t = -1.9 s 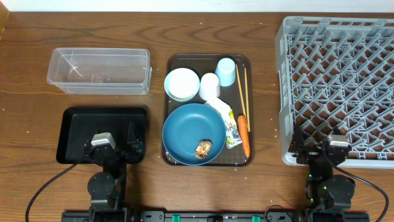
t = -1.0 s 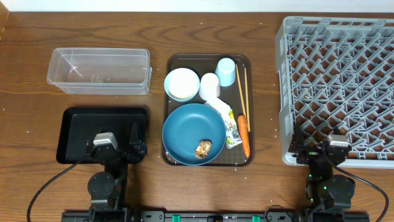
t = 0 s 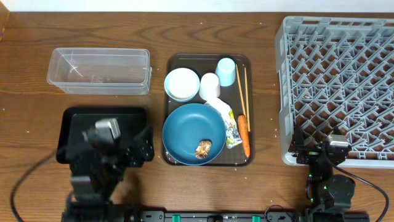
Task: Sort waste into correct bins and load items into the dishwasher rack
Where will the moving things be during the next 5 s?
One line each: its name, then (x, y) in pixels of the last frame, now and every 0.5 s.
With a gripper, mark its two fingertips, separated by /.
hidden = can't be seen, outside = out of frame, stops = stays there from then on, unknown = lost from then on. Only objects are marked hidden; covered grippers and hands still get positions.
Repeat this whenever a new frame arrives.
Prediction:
robot's left gripper: (123, 128)/(152, 127) (163, 107)/(194, 111) (188, 118)/(218, 123) (197, 136)/(225, 149) (201, 134)/(227, 149) (203, 134)/(226, 153) (207, 135)/(229, 154) (207, 135)/(229, 154) (211, 137)/(226, 151) (212, 140)/(226, 153) (214, 142)/(224, 151)

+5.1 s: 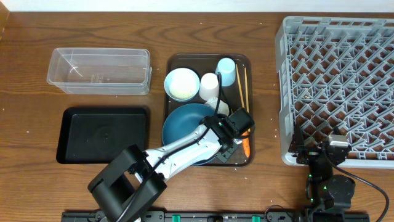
dark blue plate: (195, 134) (192, 133) (193, 128) (195, 128) (188, 120) (153, 111) (122, 117) (113, 112) (106, 112) (103, 113) (98, 118)
brown food scrap: hidden hidden hidden hidden hidden hidden (119, 131) (113, 125) (105, 126) (101, 127) (95, 133)
robot's left gripper: (215, 143)/(223, 150) (218, 145)/(221, 149) (219, 147)/(219, 147) (219, 143)/(220, 143) (213, 131)/(214, 132) (179, 110)/(180, 110) (139, 101)/(140, 101) (118, 95)/(118, 95) (106, 96)/(106, 95) (96, 93)/(96, 93) (89, 99)/(89, 98)

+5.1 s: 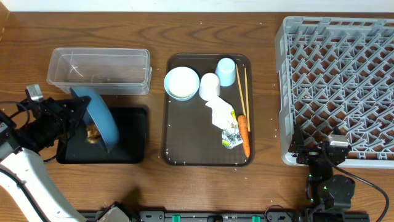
dark blue plate: (97, 120) (97, 119) (100, 117) (137, 122) (174, 128) (180, 125) (186, 132) (192, 134) stops
brown food scrap: (94, 134) (100, 147) (105, 152) (105, 151) (105, 150) (105, 150) (105, 150) (105, 150) hidden hidden hidden
robot's left gripper: (88, 99)/(88, 98) (88, 97)/(88, 96) (99, 99)/(99, 98) (163, 106)/(164, 106) (200, 118)/(200, 118) (207, 122)/(208, 122) (212, 127)/(213, 127) (209, 128)/(217, 129) (181, 91)/(198, 92) (166, 96)/(184, 98) (173, 73)/(191, 75)

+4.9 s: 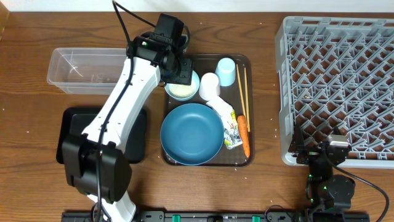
white cup: (209, 86) (209, 86) (209, 86) (215, 90) (223, 92) stops
robot's left gripper: (172, 74)/(190, 76) (184, 75)/(194, 77) (191, 70)/(198, 72) (202, 77)/(208, 79) (197, 75)/(206, 78) (189, 79)/(200, 81) (191, 81)/(202, 83) (191, 84)/(202, 86) (192, 89)/(201, 91) stops

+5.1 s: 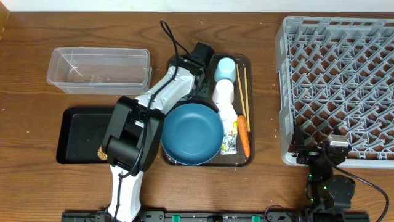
light blue bowl: (182, 84) (182, 84) (183, 84) (183, 85) (183, 85) (183, 85) (184, 85) (184, 85) (183, 86) (182, 88) (174, 87)
robot's left gripper: (193, 90)/(200, 91) (195, 91)/(202, 92) (198, 91)/(203, 93) (199, 88)/(202, 89) (198, 87)/(203, 88) (196, 89)/(202, 90) (197, 90)/(202, 91) (196, 92)/(202, 93) (197, 93)/(200, 94) (198, 93)/(199, 93) (200, 76)/(201, 76)

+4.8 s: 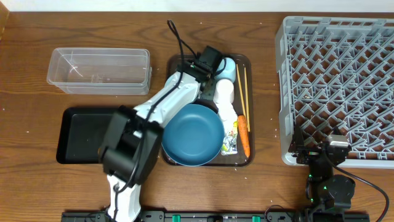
light blue bowl: (182, 87) (162, 87) (140, 96) (123, 117) (122, 125) (121, 125) (120, 125) (118, 126) (115, 131) (114, 133) (126, 125)
white rice: hidden hidden (138, 99) (120, 119) (117, 131) (117, 135) (116, 137) (115, 139) (114, 141) (114, 142) (121, 143)
robot's left gripper: (199, 88)/(200, 88) (191, 75)/(192, 75) (145, 77)/(146, 77) (131, 98)/(131, 98) (124, 112)/(124, 112) (112, 112)/(112, 111) (113, 114)/(113, 113) (113, 120)/(113, 119) (111, 126)/(111, 125) (108, 133)/(112, 124) (124, 123)/(129, 116)

